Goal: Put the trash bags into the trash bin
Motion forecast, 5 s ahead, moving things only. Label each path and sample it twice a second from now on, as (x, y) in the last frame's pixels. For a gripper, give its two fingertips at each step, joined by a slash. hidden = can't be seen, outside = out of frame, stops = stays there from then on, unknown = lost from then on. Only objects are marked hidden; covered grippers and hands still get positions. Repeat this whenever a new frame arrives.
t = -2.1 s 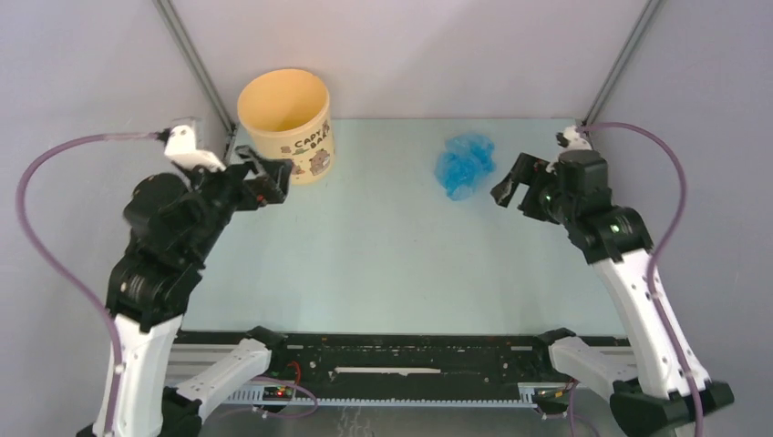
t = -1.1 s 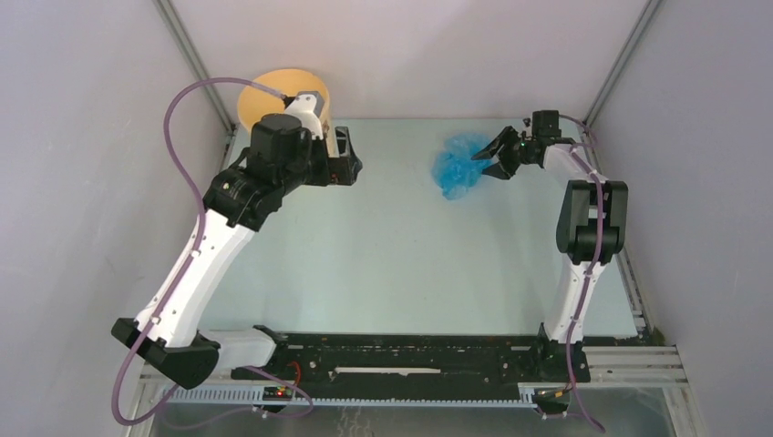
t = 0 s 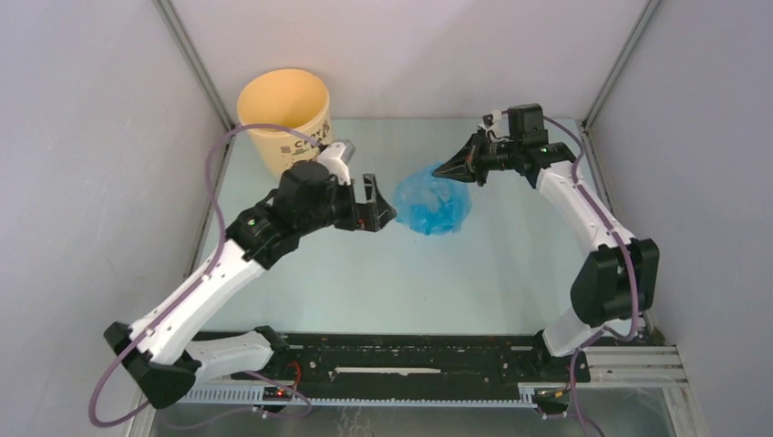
blue trash bag: (432, 200) (423, 217) (419, 210) (410, 214) (402, 215) (415, 206) (423, 205) (421, 217) (431, 182) (457, 82) (419, 153)
robot's left gripper: (363, 208)/(395, 212) (384, 184)/(413, 194) (397, 197)/(397, 197) (393, 170)/(393, 170) (408, 171)/(408, 171) (419, 162)/(419, 162) (422, 166)/(422, 166) (406, 179)/(406, 179) (392, 192)/(392, 192) (331, 96)/(331, 96) (364, 244)/(364, 244)
robot's right gripper: (435, 173)/(435, 173) (426, 170)/(426, 170) (438, 156)/(440, 167) (450, 196)/(473, 203) (422, 242)/(442, 245) (438, 230)/(454, 235) (448, 231)/(455, 234) (456, 232)/(456, 232) (454, 186)/(454, 186) (546, 131)/(546, 131) (464, 245)/(464, 245)

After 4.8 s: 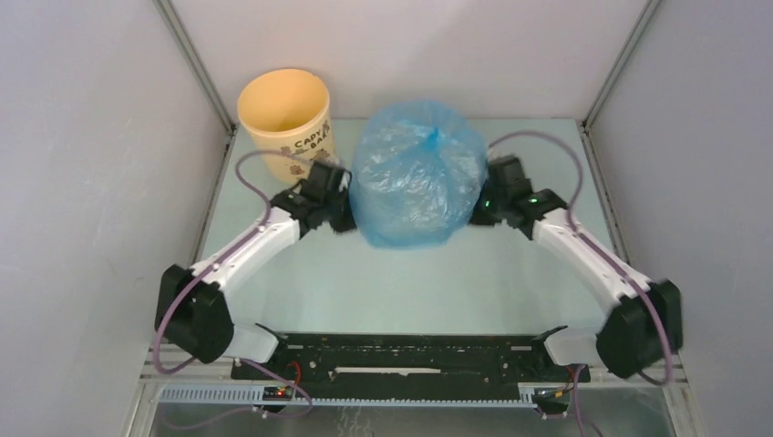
blue trash bag: (418, 175) (422, 108) (432, 102) (418, 200) (425, 171) (420, 203) (415, 216) (409, 215) (399, 174) (409, 203) (388, 214)
robot's left gripper: (368, 223)/(368, 223) (377, 119)/(377, 119) (338, 103)/(338, 103) (365, 222)/(365, 222) (364, 110)/(364, 110) (356, 222)/(356, 222) (352, 159)/(352, 159) (350, 182)/(350, 182) (338, 119)/(338, 119) (367, 148)/(367, 148) (372, 143)/(372, 143)
robot's right gripper: (462, 218)/(462, 218) (475, 140)/(475, 140) (497, 132)/(497, 132) (471, 228)/(471, 228) (480, 152)/(480, 152) (476, 227)/(476, 227) (477, 178)/(477, 178) (468, 211)/(468, 211) (482, 183)/(482, 183) (476, 188)/(488, 187) (433, 207)/(460, 192)

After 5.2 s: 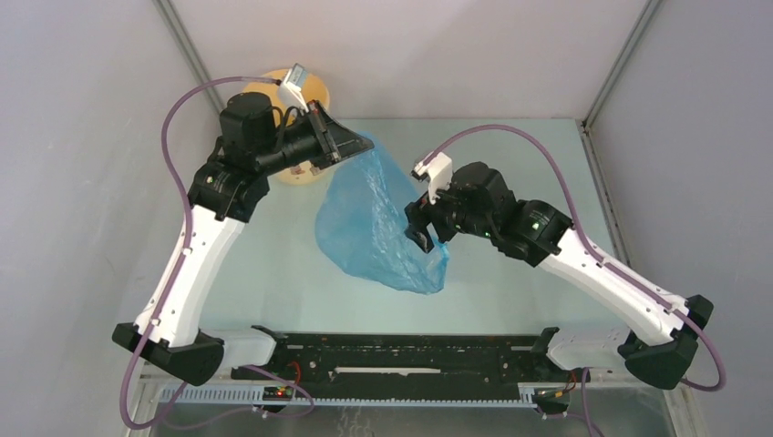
blue trash bag: (377, 218) (360, 214) (381, 216) (419, 222) (456, 230) (484, 234) (498, 237) (497, 236) (492, 234) (483, 232) (480, 225)
yellow trash bin: (287, 126) (287, 126) (287, 126) (287, 126) (287, 126) (287, 126) (297, 124) (335, 135) (379, 168) (385, 177) (385, 177)
robot's left gripper: (372, 142)/(372, 142) (371, 138)/(371, 138) (364, 145)/(366, 144) (345, 149)/(370, 139) (266, 148)/(290, 124) (260, 152)/(276, 122) (273, 134)/(277, 125) (292, 152)/(293, 150) (337, 179)/(343, 173) (329, 190)/(358, 178) (397, 239)/(420, 261)
robot's right gripper: (407, 231)/(429, 209) (387, 230)/(406, 208) (415, 196)/(415, 196) (498, 187)/(498, 187) (516, 182)/(516, 182) (536, 180)/(536, 180) (539, 177)/(539, 177) (527, 168)/(527, 168) (524, 165)/(524, 165) (525, 163)/(525, 163) (520, 149)/(520, 149)

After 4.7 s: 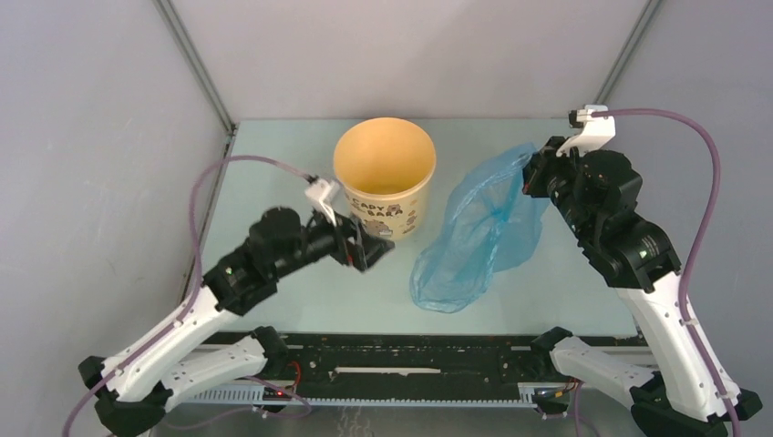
blue trash bag: (478, 229) (481, 221) (460, 173) (424, 115) (383, 107) (376, 132) (396, 136) (394, 133) (392, 140) (389, 139) (384, 143)
robot's left gripper: (367, 226)/(394, 240) (409, 250)/(428, 269) (409, 185)/(409, 185) (301, 74)/(301, 74) (295, 88)/(295, 88) (293, 90)/(293, 90) (343, 81)/(343, 81) (333, 68)/(333, 68) (345, 78)/(345, 78) (341, 73)/(341, 73) (350, 72)/(350, 72)
robot's right gripper: (523, 156)/(523, 156) (519, 145)/(519, 145) (536, 124)/(536, 124) (473, 56)/(473, 56) (414, 90)/(414, 90) (436, 89)/(436, 89) (478, 89)/(478, 89) (477, 94)/(497, 105) (409, 96)/(429, 90) (371, 141)/(375, 139) (367, 145)/(373, 143)

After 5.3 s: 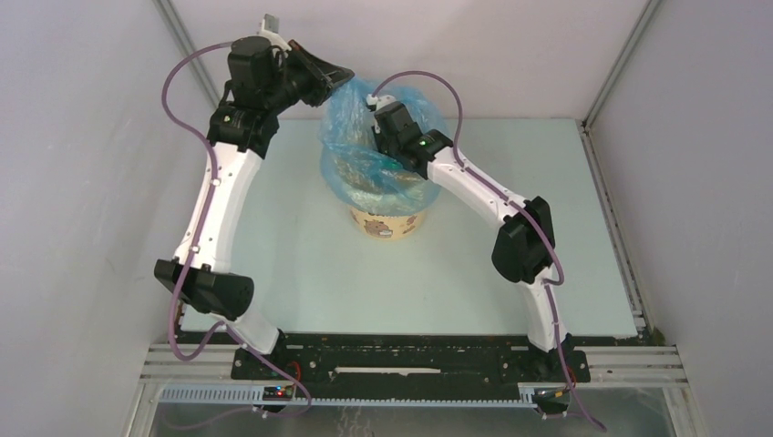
robot's left gripper: (351, 72)/(351, 72) (336, 69)/(336, 69) (321, 106)/(321, 106) (324, 104)/(324, 104) (328, 117)/(328, 117) (329, 127)/(329, 127) (331, 126)/(331, 126) (334, 126)/(334, 126) (335, 124)/(335, 124) (334, 122)/(334, 122) (332, 128)/(332, 128)
robot's right gripper: (379, 159)/(385, 158) (401, 156)/(407, 154) (380, 165)/(394, 159) (379, 159)/(390, 155) (370, 193)/(380, 189) (356, 173)/(379, 168) (354, 154)/(375, 157) (375, 133)/(398, 135) (415, 144)/(442, 148) (387, 144)/(403, 147) (395, 142)/(416, 149)

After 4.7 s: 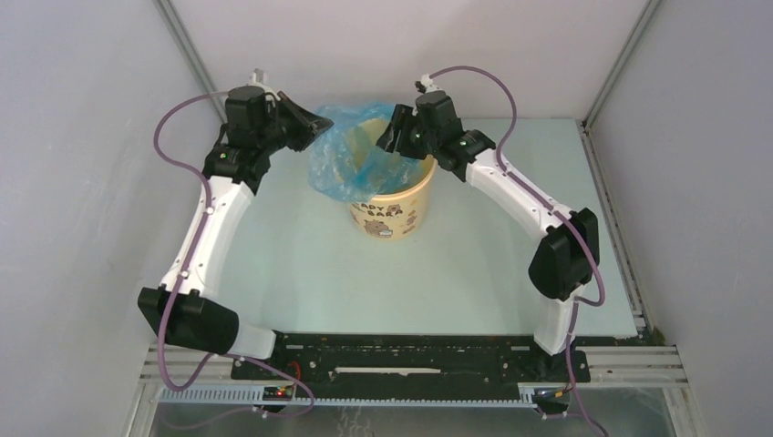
blue trash bag: (366, 153) (380, 151) (380, 152) (379, 154) (379, 157) (378, 157) (392, 156) (391, 155) (388, 156) (384, 159) (386, 153)
robot's left gripper: (331, 122)/(331, 122) (333, 125)/(333, 125) (333, 125)/(334, 124) (324, 151)/(332, 141) (324, 165)/(333, 155) (332, 160)/(332, 160) (335, 163)/(335, 163) (340, 149)/(340, 149) stops
robot's right gripper: (381, 142)/(398, 146) (405, 125)/(428, 134) (406, 124)/(425, 131) (407, 126)/(426, 134) (412, 142)/(420, 145) (429, 133)/(429, 133) (469, 159)/(469, 159) (450, 132)/(472, 133) (370, 157)/(384, 152) (380, 191)/(391, 188) (385, 192)/(395, 190)

